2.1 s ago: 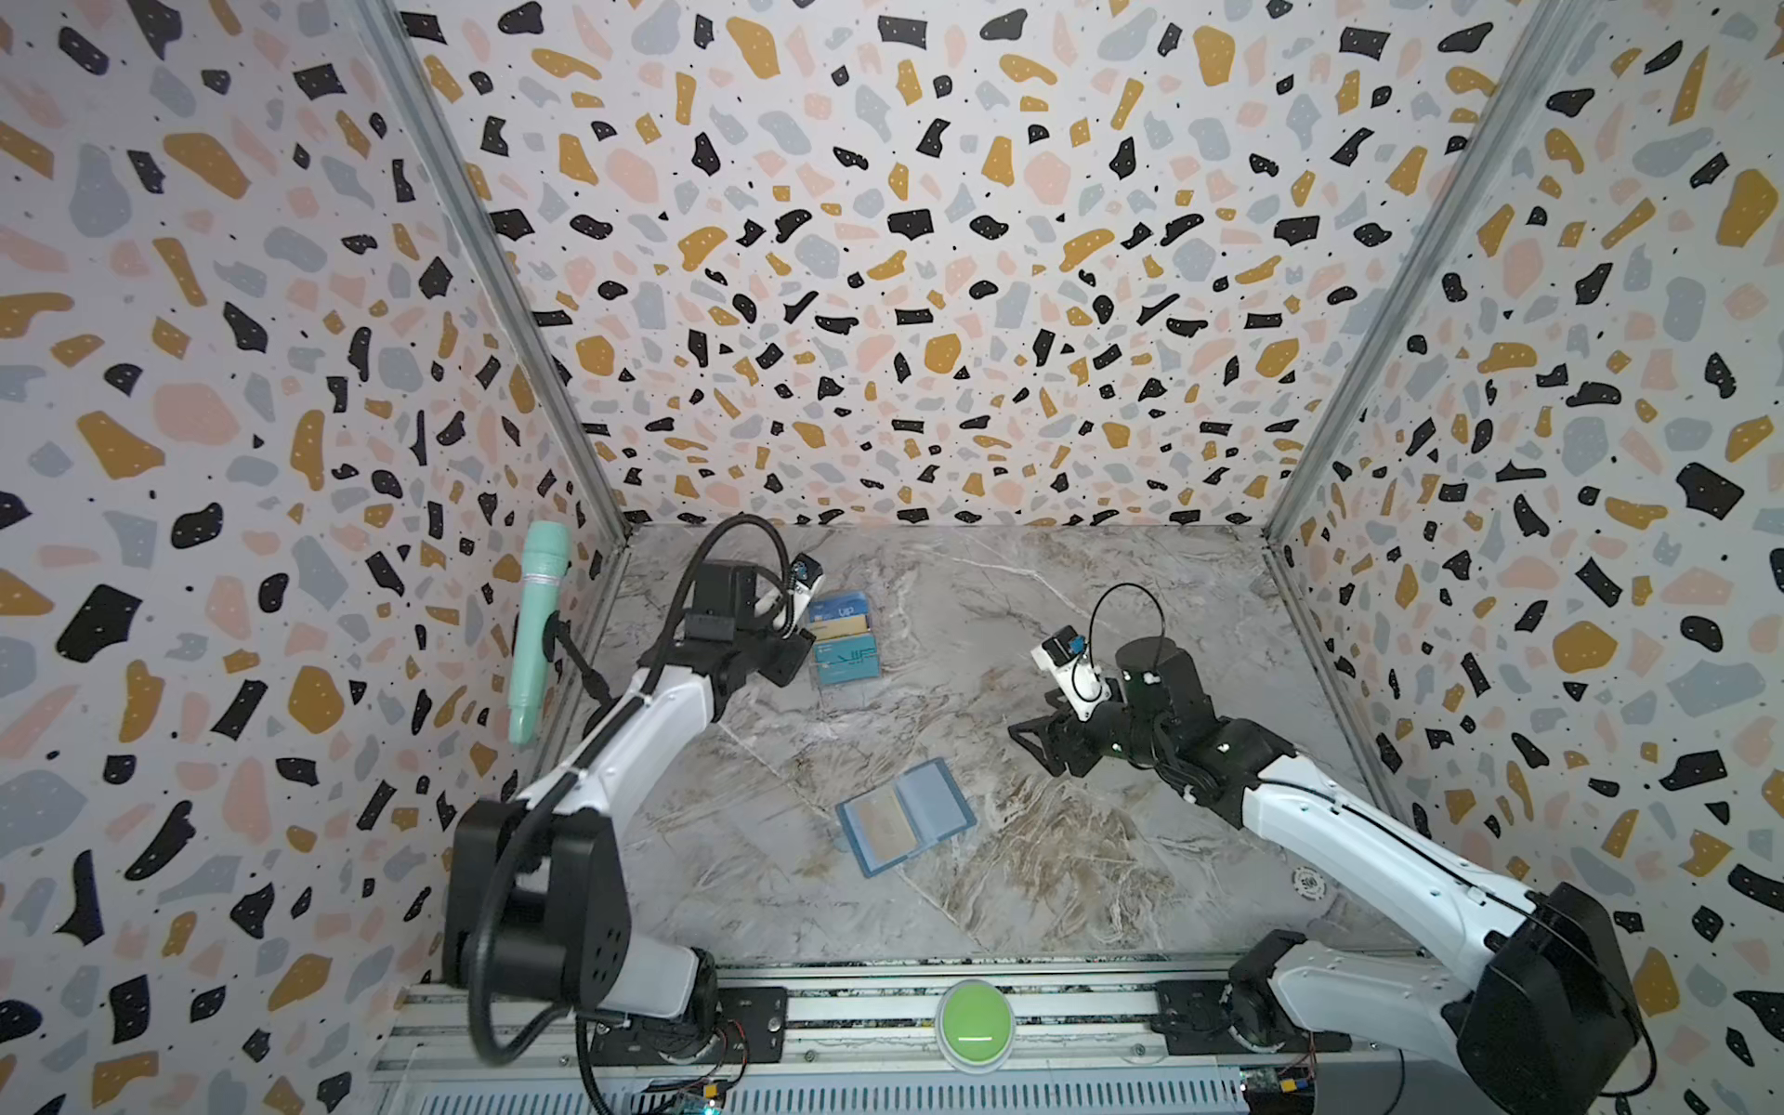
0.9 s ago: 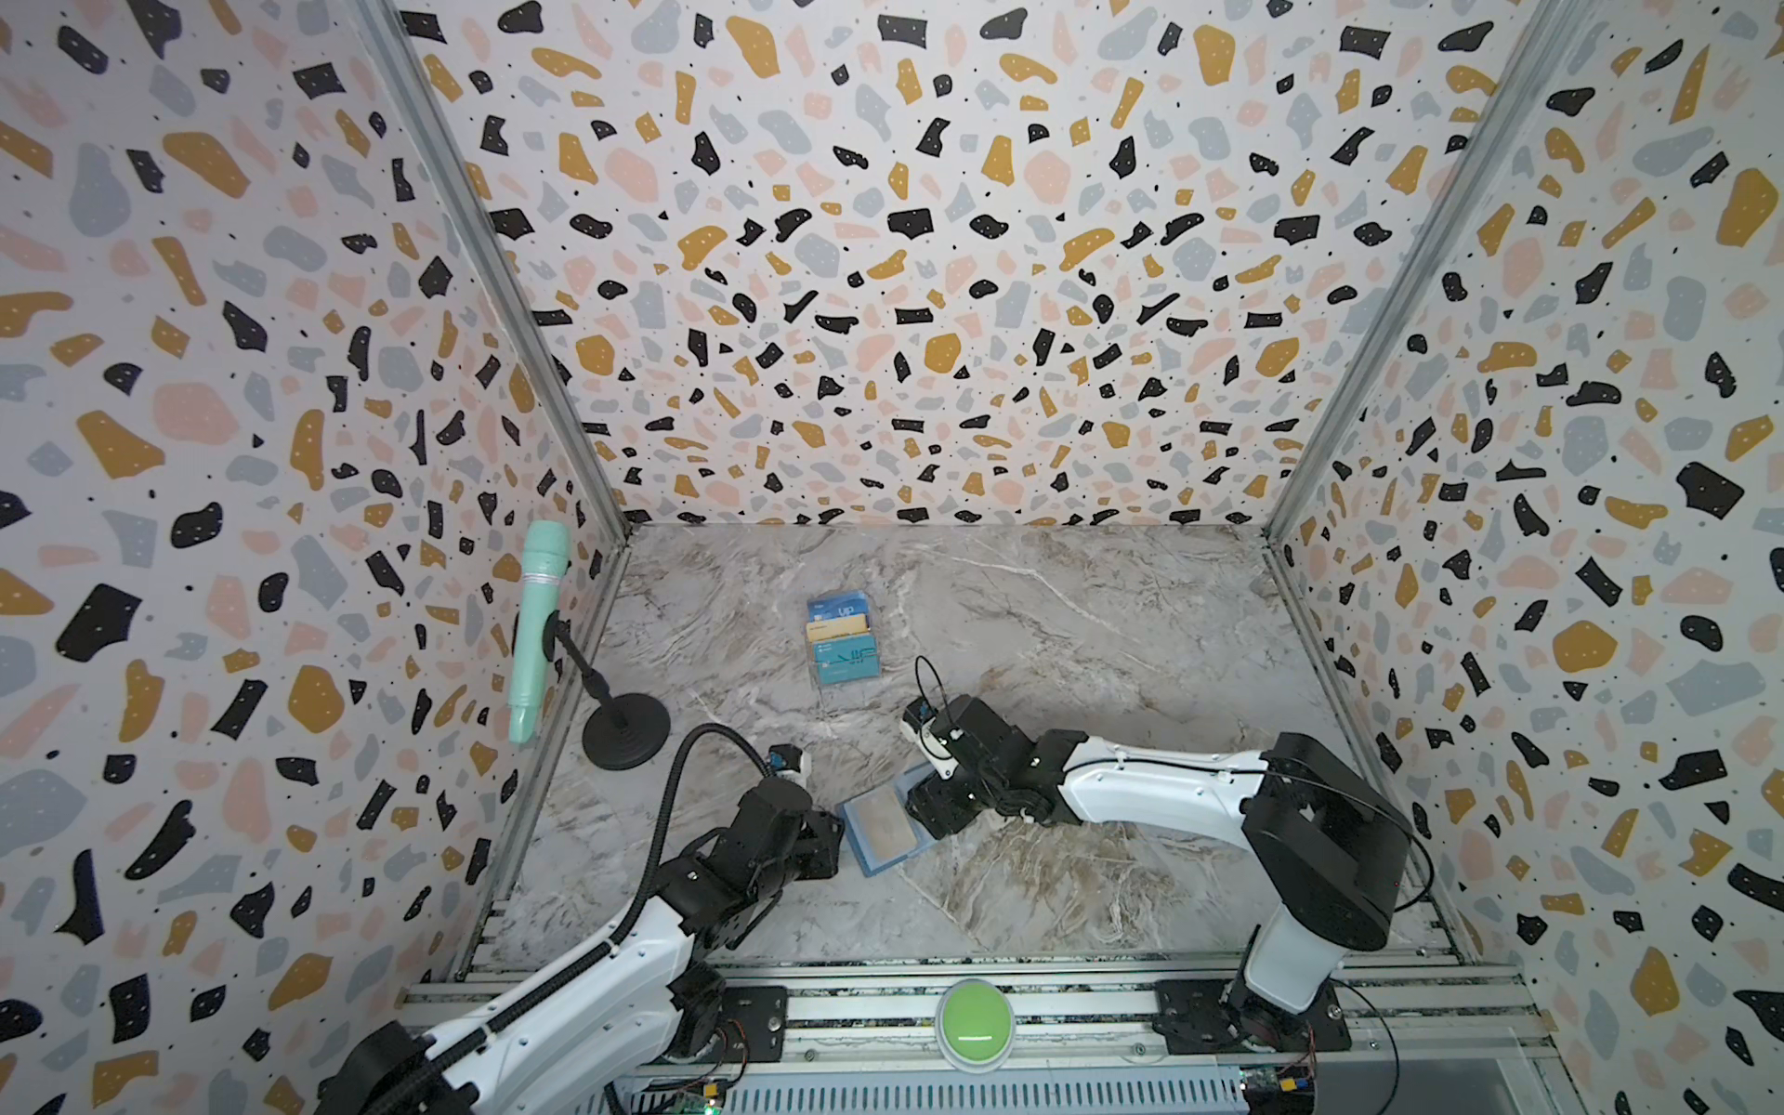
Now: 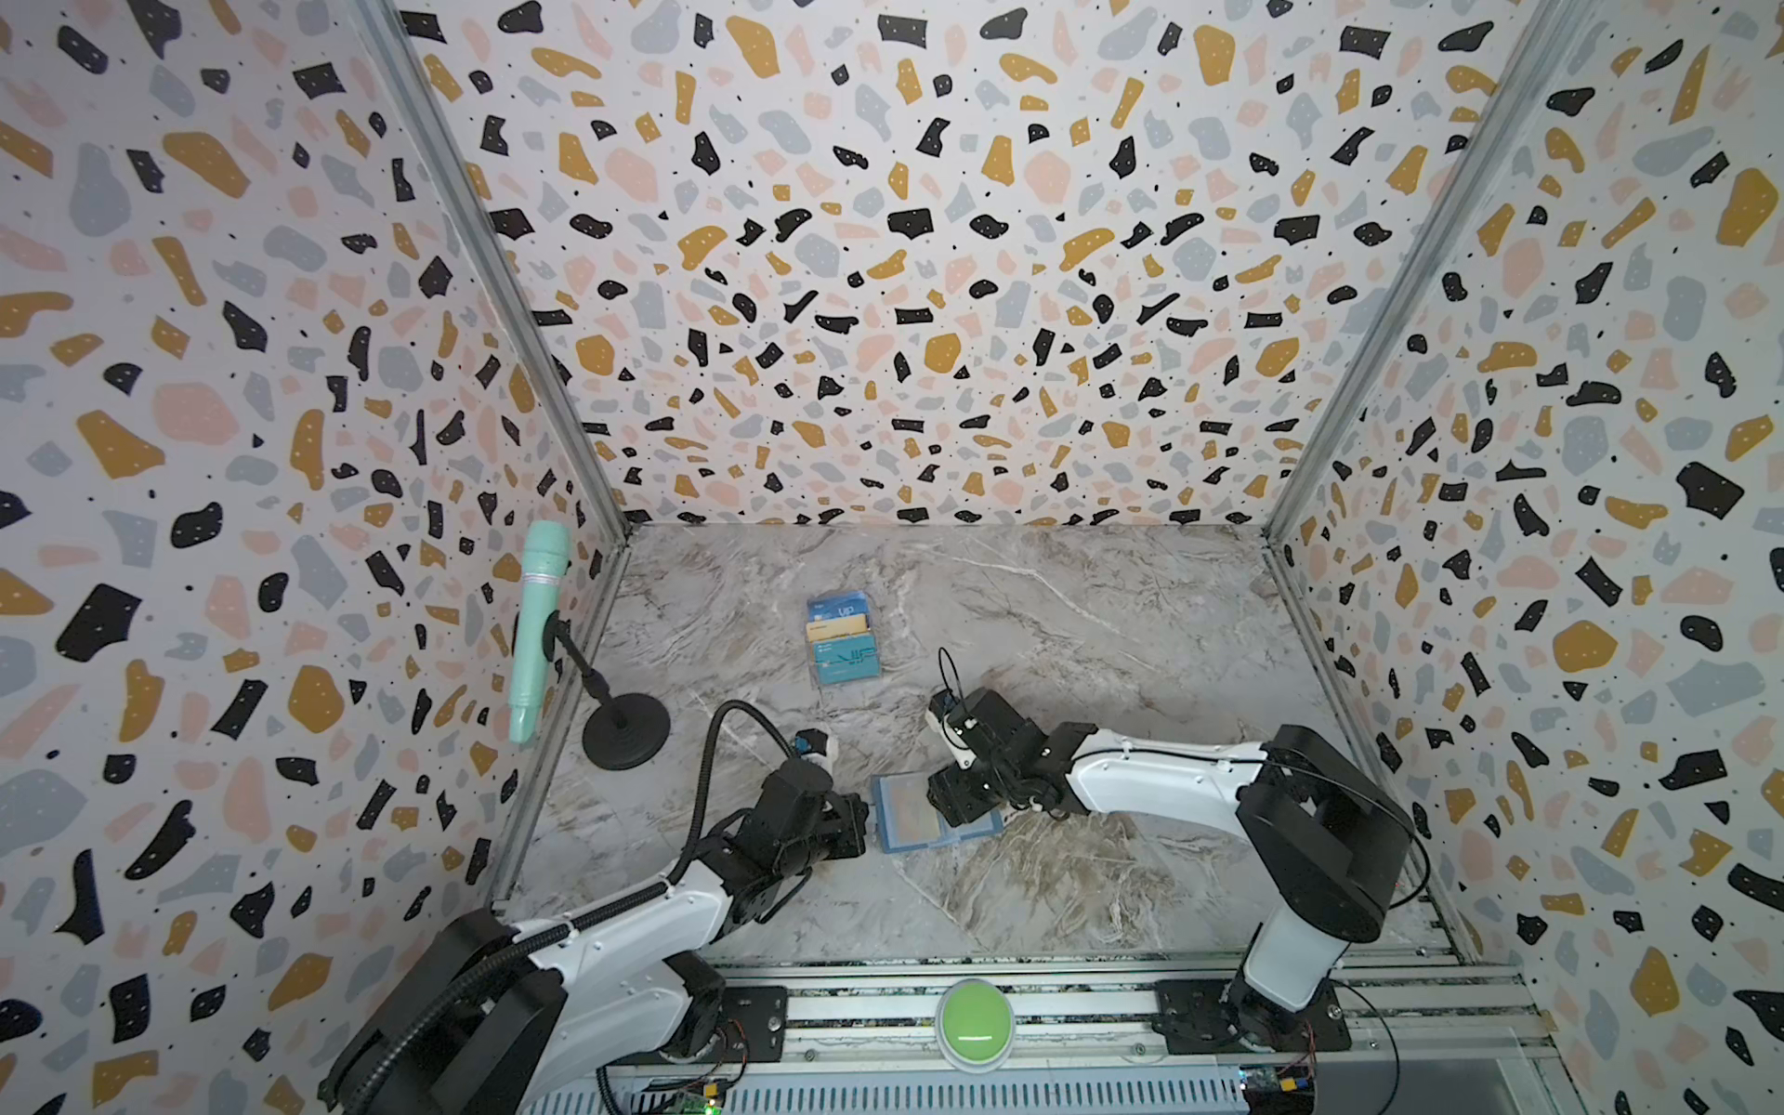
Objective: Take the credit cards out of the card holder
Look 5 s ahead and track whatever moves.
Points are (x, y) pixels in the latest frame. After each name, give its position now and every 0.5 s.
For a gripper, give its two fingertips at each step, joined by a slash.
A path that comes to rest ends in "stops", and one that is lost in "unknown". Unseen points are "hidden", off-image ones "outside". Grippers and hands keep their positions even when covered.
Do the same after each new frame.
robot's left gripper: (863, 809)/(865, 809) (858, 797)/(871, 796) (848, 821)/(861, 820) (846, 820)/(858, 820) (871, 770)/(883, 772) (917, 794)/(923, 796) (934, 809)/(935, 810) (938, 805)/(939, 805) (951, 808)/(952, 808) (985, 804)/(988, 806) (939, 780)/(946, 783)
robot's right gripper: (929, 794)/(967, 772) (897, 797)/(937, 775) (903, 799)/(940, 778) (932, 796)/(963, 779) (965, 786)/(987, 774) (971, 787)/(990, 778) (979, 787)/(997, 779) (959, 783)/(989, 769) (958, 823)/(994, 797) (1005, 778)/(1043, 762) (984, 802)/(1010, 790)

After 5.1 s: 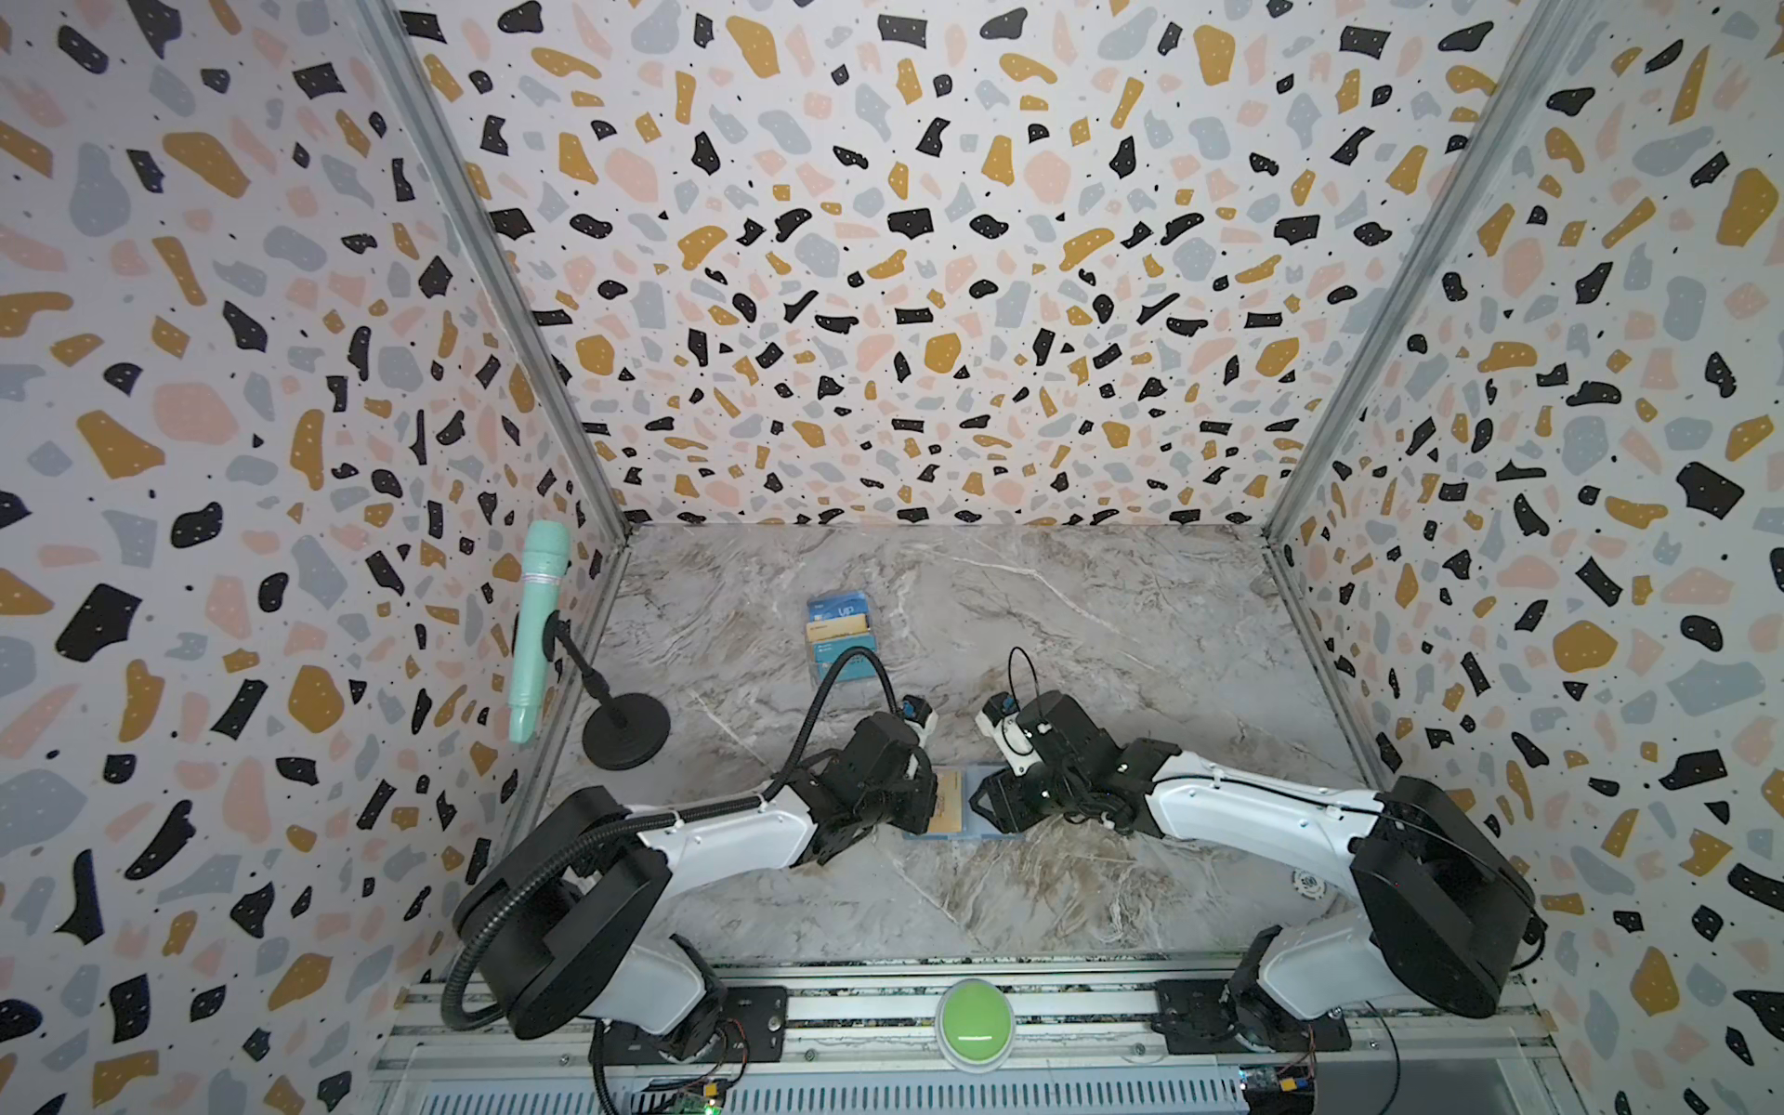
robot's left gripper: (928, 786)/(935, 789) (912, 797)/(918, 800) (909, 802)/(916, 804) (914, 798)/(920, 800) (914, 800)/(919, 803) (907, 813)/(911, 815) (908, 815)/(913, 817) (906, 816)/(911, 818) (901, 816)/(905, 818) stops
robot's right gripper: (971, 800)/(998, 788) (938, 799)/(964, 791) (946, 794)/(968, 791) (942, 798)/(963, 796) (940, 790)/(961, 789) (929, 779)/(948, 778) (924, 786)/(942, 786) (922, 793)/(937, 795) stops

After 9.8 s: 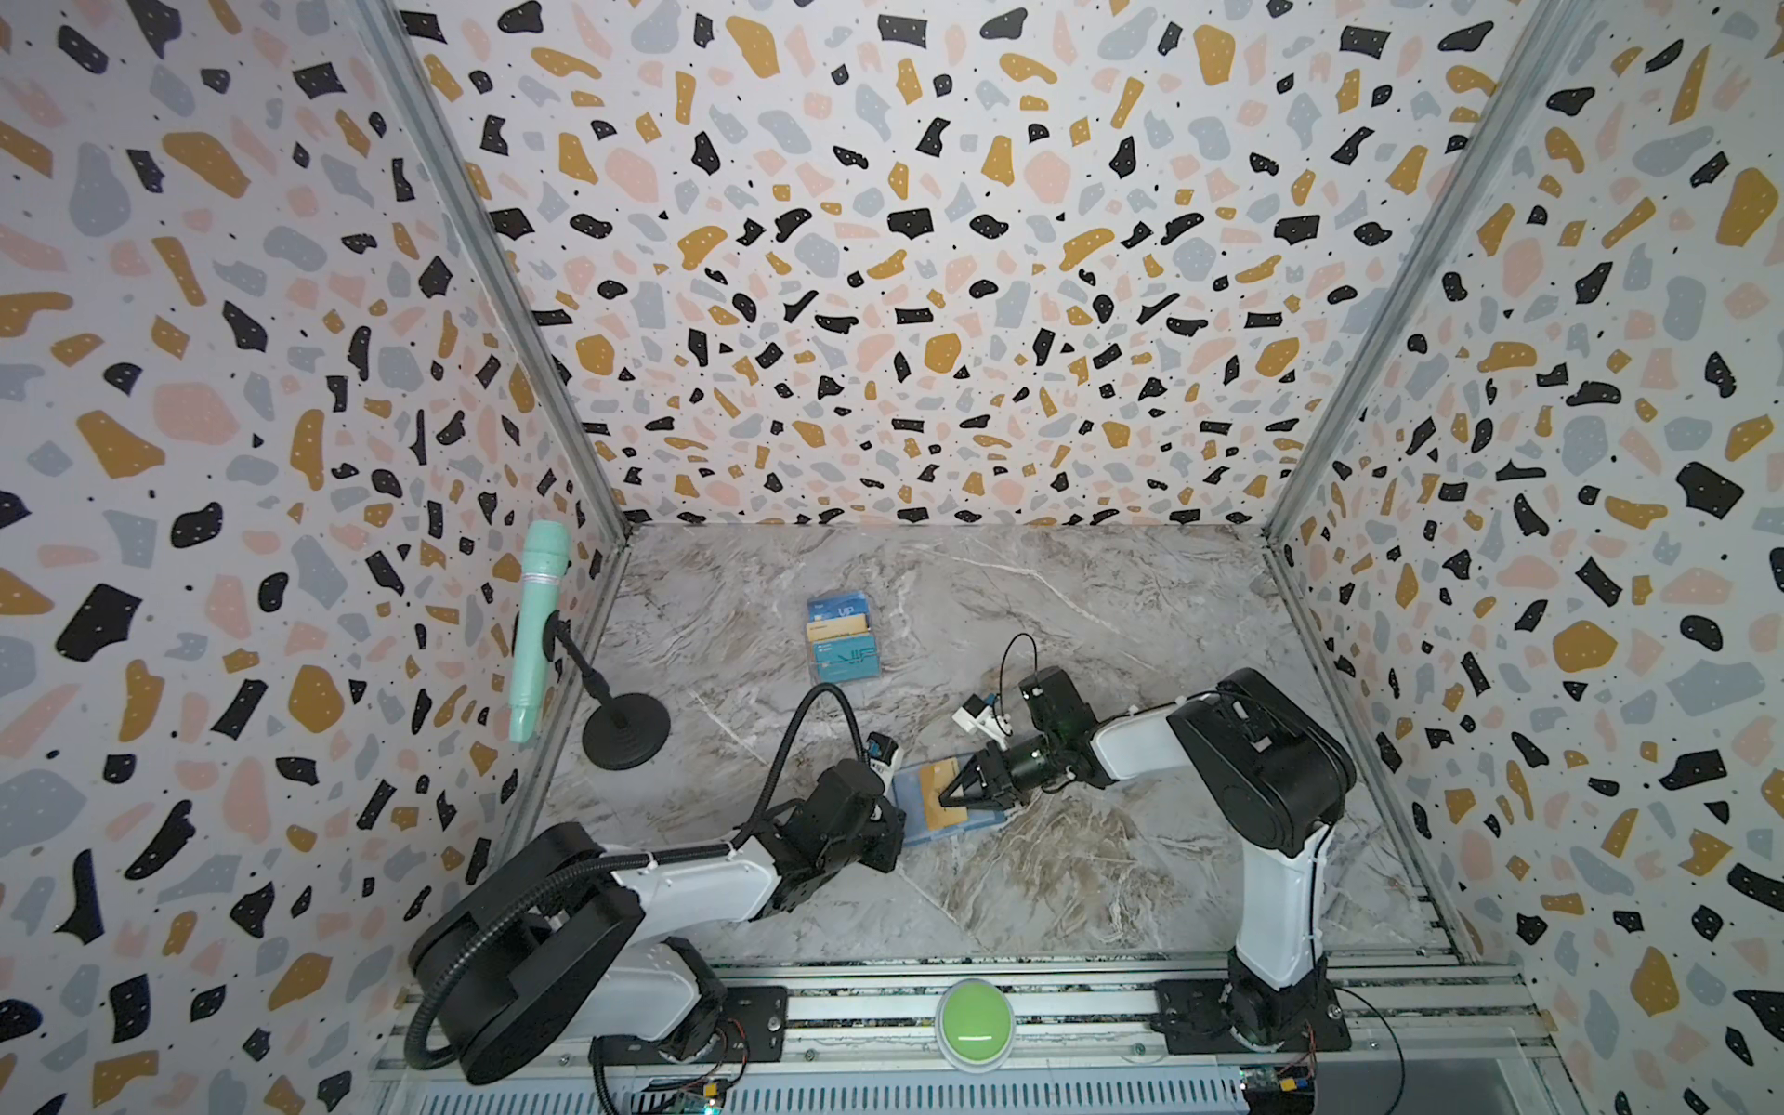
yellow credit card: (942, 794) (942, 792) (955, 783) (974, 746) (990, 738) (983, 754) (970, 780) (967, 783) (978, 702) (961, 685) (947, 686)
robot's left gripper: (894, 814)/(898, 816) (895, 814)/(899, 815) (895, 813)/(900, 815) (877, 805)/(899, 813) (914, 714)/(944, 734) (965, 740)/(972, 760) (964, 762)/(966, 773) (963, 767)/(964, 767) (960, 691)/(960, 692) (940, 671)/(940, 671) (922, 676)/(923, 676)
robot's right gripper: (943, 797)/(947, 800) (951, 796)/(951, 796) (963, 787)/(963, 787) (978, 751)/(978, 751) (1004, 744)/(1004, 744) (986, 768)/(986, 767) (976, 789)/(976, 788) (976, 795)/(983, 767) (1008, 776)/(1014, 749) (991, 730)/(992, 715) (974, 722)/(972, 707)

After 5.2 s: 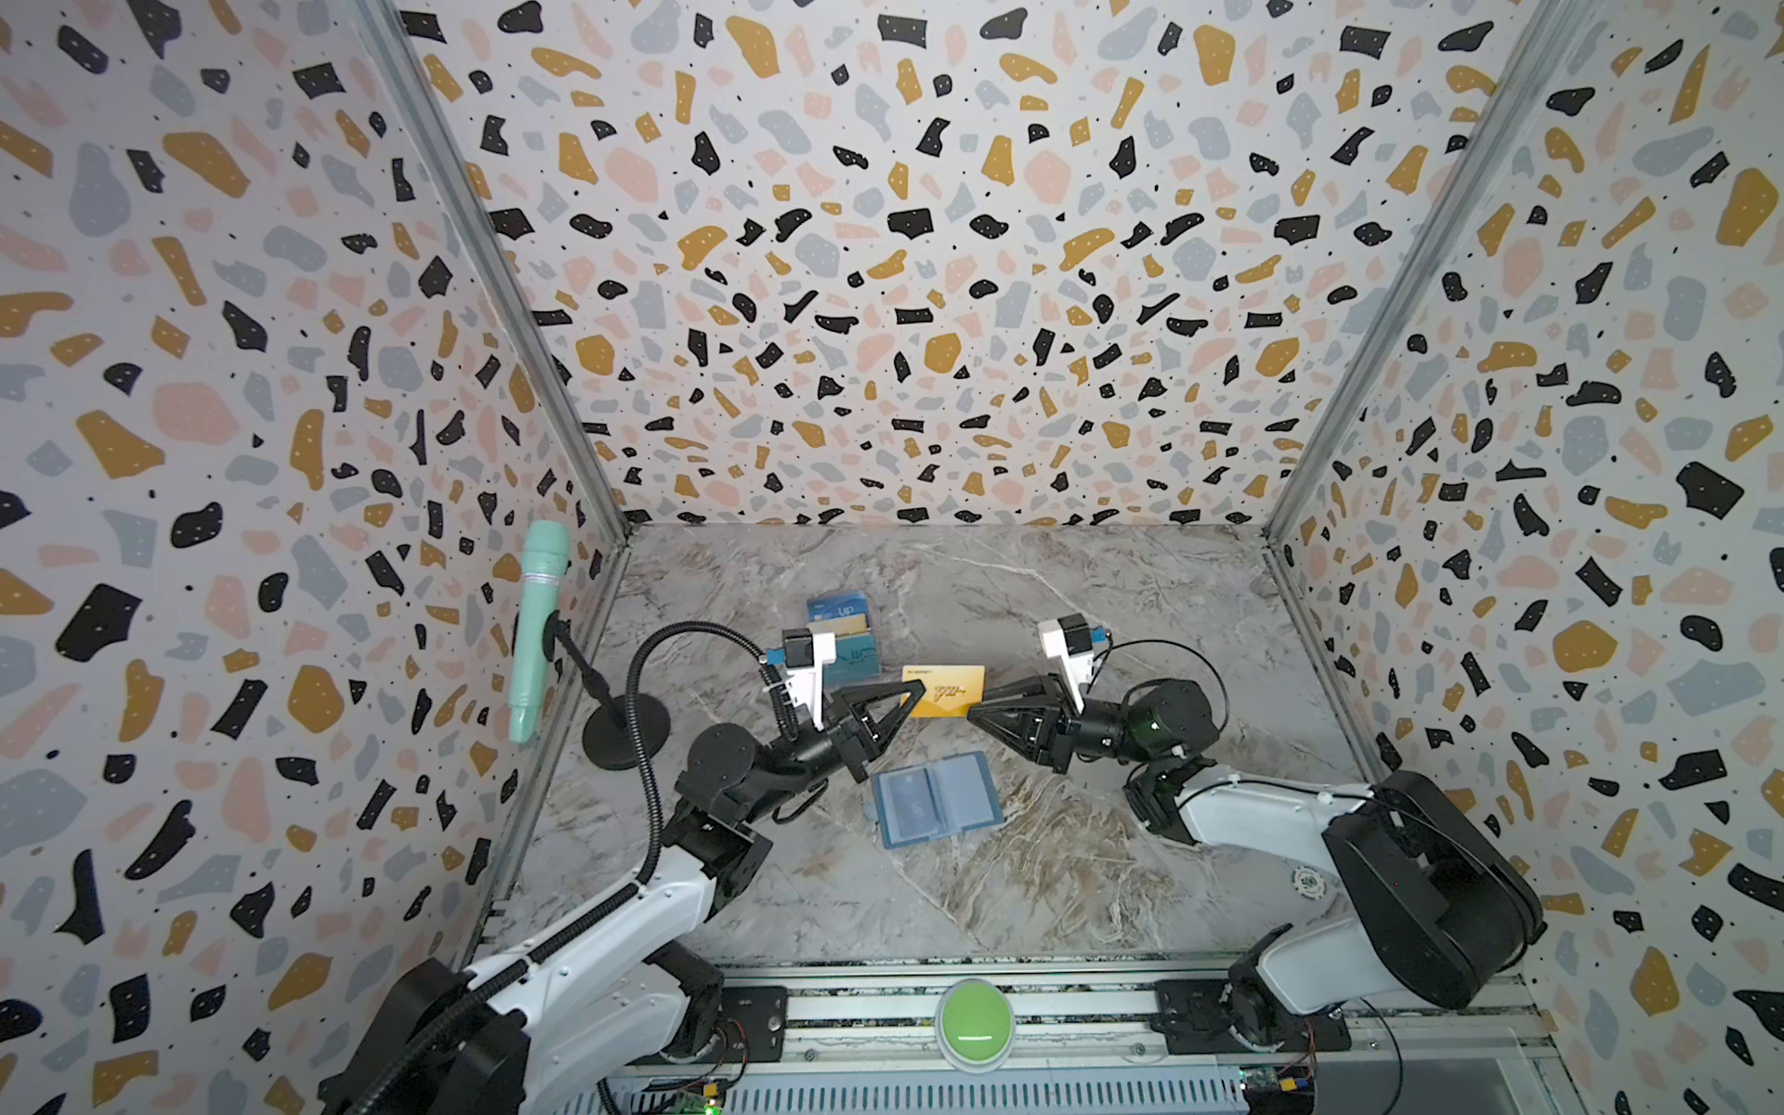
yellow credit card: (942, 691) (942, 693) (956, 706) (962, 738) (950, 775) (940, 797) (935, 797) (922, 759) (893, 665) (846, 628) (837, 627)
robot's left gripper: (918, 682)/(918, 683) (915, 684)/(915, 684) (909, 678)/(927, 691) (927, 709)/(940, 736) (928, 760)/(933, 784) (931, 792)/(932, 801) (926, 803)/(926, 804) (925, 781)/(925, 781) (885, 670)/(885, 671) (840, 611)/(840, 612) (839, 610)/(839, 611)
robot's right gripper: (970, 714)/(969, 704) (962, 706)/(962, 706) (982, 717)/(982, 717) (991, 747)/(991, 747) (977, 784)/(977, 783) (966, 792)/(966, 792) (961, 796)/(960, 796) (960, 800)/(964, 768) (985, 760)/(1010, 720) stops

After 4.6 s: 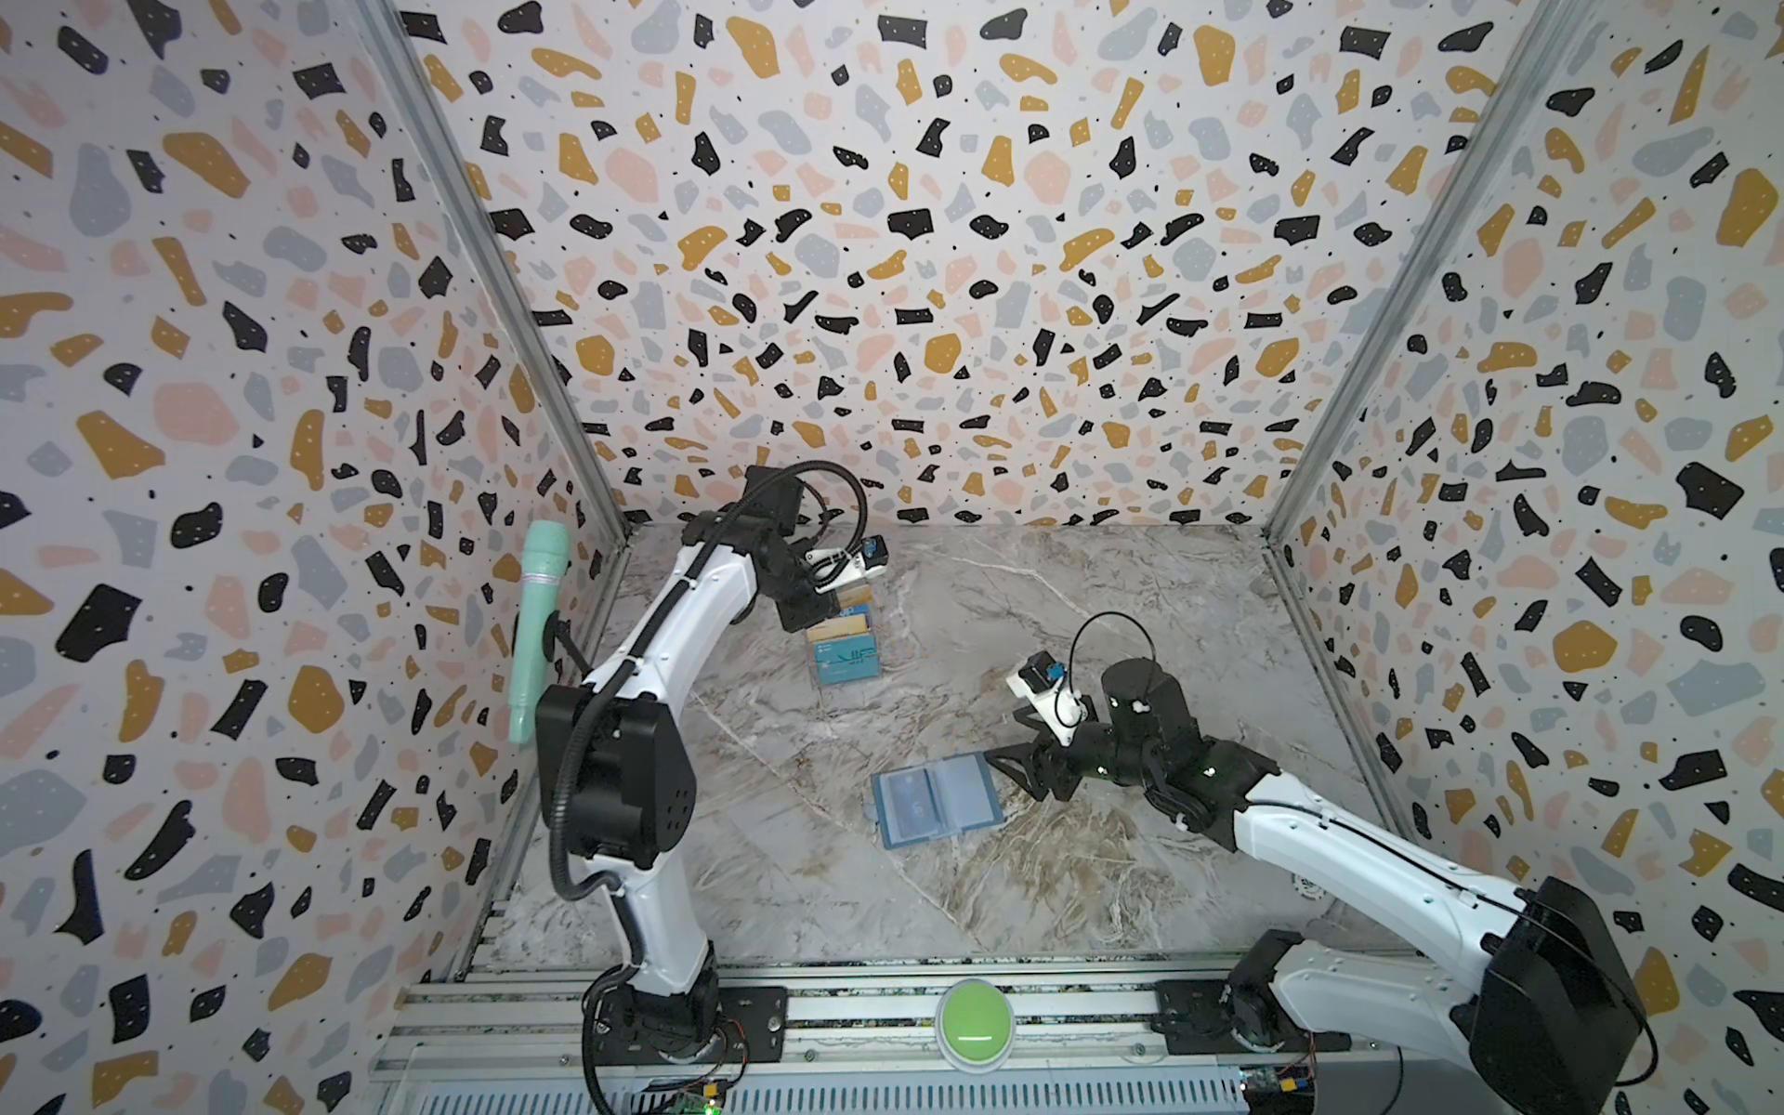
robot's left gripper: (837, 603)/(837, 604) (838, 612)/(838, 613) (833, 618)/(833, 618) (830, 619)/(830, 619) (835, 625)/(835, 626) (840, 637)/(840, 637) (841, 636)/(841, 636) (840, 635)/(840, 636) (837, 632)/(838, 636) (833, 618)/(837, 627) (812, 571)/(833, 600)

